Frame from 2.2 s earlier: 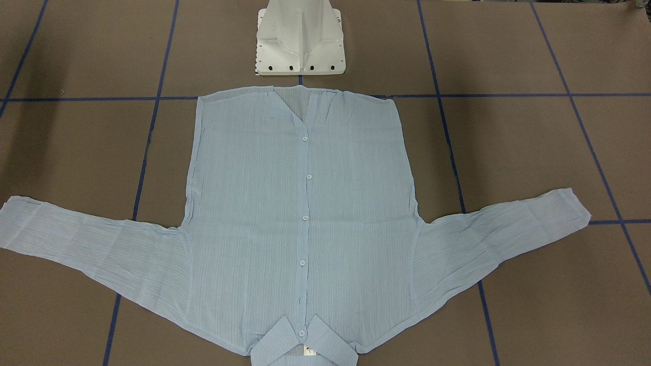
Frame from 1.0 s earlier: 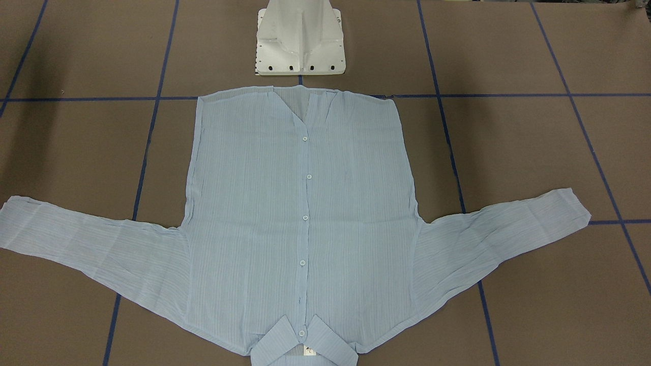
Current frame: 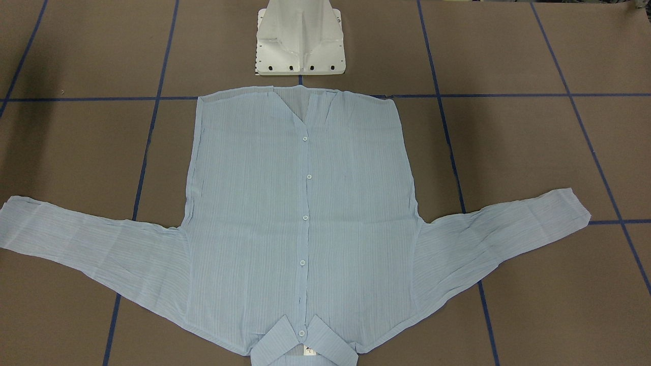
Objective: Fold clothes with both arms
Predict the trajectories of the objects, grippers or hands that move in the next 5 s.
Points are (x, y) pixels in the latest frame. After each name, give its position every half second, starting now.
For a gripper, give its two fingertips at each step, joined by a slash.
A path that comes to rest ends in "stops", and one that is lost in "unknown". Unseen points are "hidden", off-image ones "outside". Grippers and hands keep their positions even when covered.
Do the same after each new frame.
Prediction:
light blue button-up shirt: (300, 230) (300, 230) (300, 230) (300, 230) (300, 230) (300, 230) (300, 230) (300, 230) (313, 229) (327, 228) (328, 227)
robot's right gripper: outside outside outside (13, 222)/outside (21, 222)/outside (17, 220)/outside (8, 220)/(5, 220) (21, 222)/(20, 222) (121, 236)/(121, 236) (276, 233)/(275, 233) (357, 211)/(356, 211)

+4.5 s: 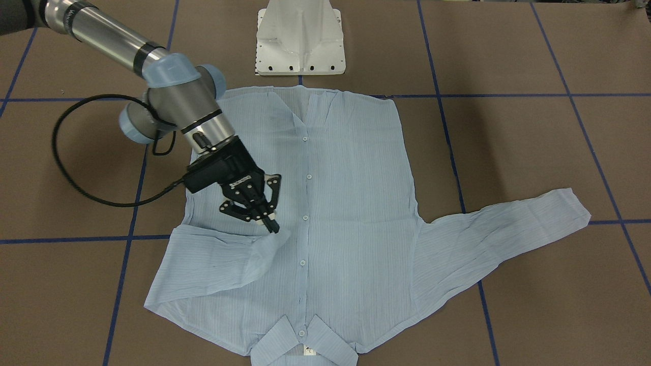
robot's left gripper: outside outside outside outside outside (632, 190)/(597, 181) (590, 197)/(566, 193) (577, 194)/(554, 191) stops
robot's right gripper: (274, 233)/(273, 234) (356, 211)/(355, 211) (378, 197)/(364, 202) (355, 224)/(313, 226) (243, 241)/(194, 244) (81, 223)/(24, 236) (5, 215)/outside (0, 215)/outside stops

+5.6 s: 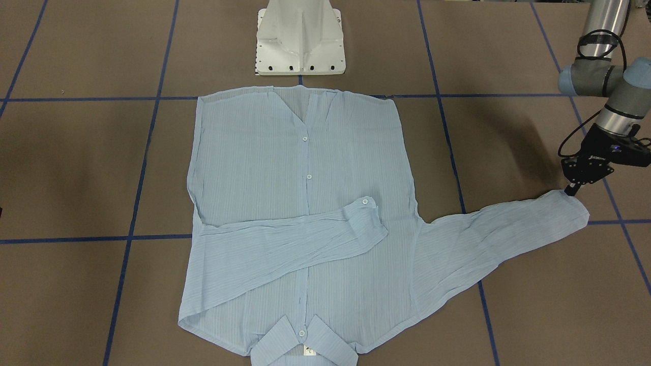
light blue button-up shirt: (332, 226) (329, 226) (326, 226) (320, 225) (308, 224) stops
robot's left gripper: (568, 195)/(568, 195) (556, 194)/(556, 194) (515, 196)/(514, 196) (420, 210)/(420, 210) (323, 202)/(322, 202) (278, 199)/(277, 199) (260, 197)/(257, 195) (286, 188)/(250, 175) (335, 160)/(298, 145) (384, 139)/(350, 127) (395, 118)/(364, 113)
robot's right gripper: outside outside outside outside outside outside outside (2, 213)/outside (80, 180)/(30, 187) (170, 131)/(131, 133) (196, 107)/(160, 108)

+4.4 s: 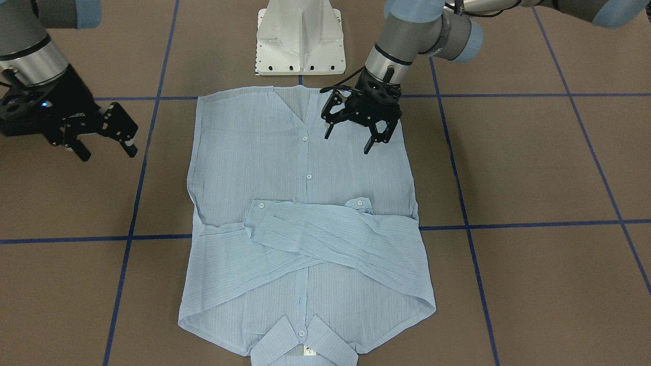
robot's left gripper: (375, 147)/(339, 134) (392, 122)/(360, 115) (404, 114)/(374, 110) (401, 111)/(377, 108) (394, 109)/(380, 107) (388, 108)/(385, 108) stops
robot's right gripper: (151, 145)/(110, 148) (193, 110)/(157, 111) (197, 105)/(162, 106) (198, 105)/(163, 106) (199, 105)/(163, 106) (200, 104)/(165, 105) (202, 103)/(168, 102) (205, 103)/(177, 101) (208, 102)/(187, 100) (209, 102)/(189, 101) (207, 103)/(192, 101)

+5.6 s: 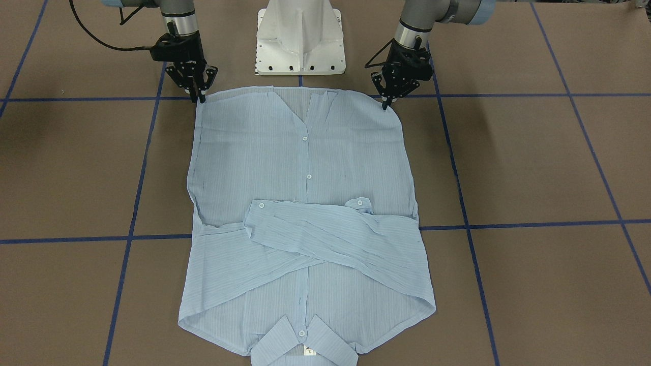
light blue button-up shirt: (305, 223) (305, 223) (304, 197) (303, 156) (304, 157) (307, 172) (309, 187) (310, 202) stops
robot's left gripper: (385, 109)/(385, 109) (385, 109)/(384, 109) (382, 93)/(382, 93) (389, 25)/(389, 25) (387, 18)/(387, 18) (405, 67)/(405, 67) (406, 153)/(406, 153) (416, 204)/(416, 204) (421, 213)/(421, 213) (423, 214)/(419, 214) (441, 200)/(406, 191)
robot's right gripper: (204, 103)/(196, 102) (203, 102)/(202, 102) (199, 90)/(199, 90) (177, 31)/(177, 31) (180, 22)/(180, 22) (177, 62)/(177, 62) (186, 152)/(186, 152) (192, 223)/(192, 223) (191, 237)/(191, 237) (201, 234)/(190, 233) (215, 228)/(175, 227)

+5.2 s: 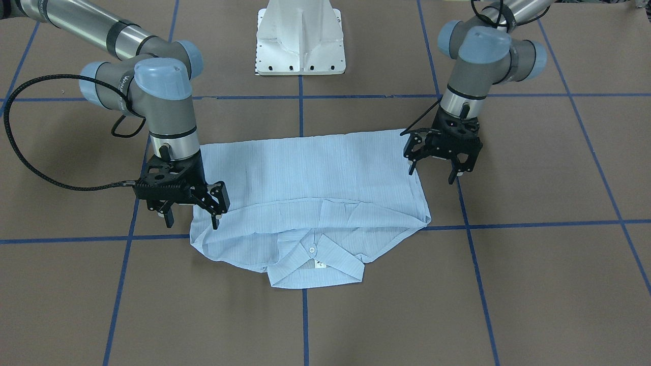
light blue button-up shirt: (310, 203) (310, 203) (310, 203) (316, 205) (338, 209) (359, 213) (370, 231) (378, 252) stops
robot's left gripper: (447, 184)/(411, 176) (425, 149)/(393, 142) (410, 144)/(387, 138) (399, 142)/(398, 142) (429, 155)/(428, 155) (483, 222)/(483, 222) (482, 304)/(481, 304) (483, 319)/(469, 317) (506, 304)/(459, 295) stops
robot's right gripper: (215, 227)/(173, 226) (215, 227)/(173, 226) (215, 227)/(173, 226) (215, 227)/(173, 226) (215, 228)/(173, 226) (217, 227)/(175, 225) (221, 226)/(180, 224) (242, 223)/(202, 220) (284, 246)/(251, 233) (291, 252)/(266, 237) (293, 248)/(270, 233)

